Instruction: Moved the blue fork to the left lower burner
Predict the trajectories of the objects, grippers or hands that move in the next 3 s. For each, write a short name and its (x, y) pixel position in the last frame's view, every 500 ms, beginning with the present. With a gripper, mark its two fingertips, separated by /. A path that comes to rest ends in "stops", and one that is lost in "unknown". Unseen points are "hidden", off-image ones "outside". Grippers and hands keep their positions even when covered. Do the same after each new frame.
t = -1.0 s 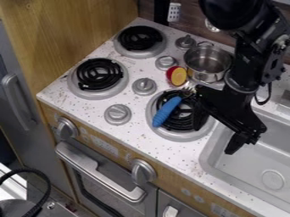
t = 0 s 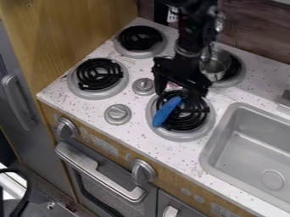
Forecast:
blue-handled fork: (171, 107) (171, 107) (163, 106) (152, 90) (127, 71) (105, 73) (98, 78)
black robot gripper: (159, 95)/(189, 108) (157, 105)/(185, 112) (158, 105)/(172, 107) (149, 87)/(161, 89) (125, 66)/(136, 69) (104, 69)/(114, 73) (96, 75)/(106, 79)

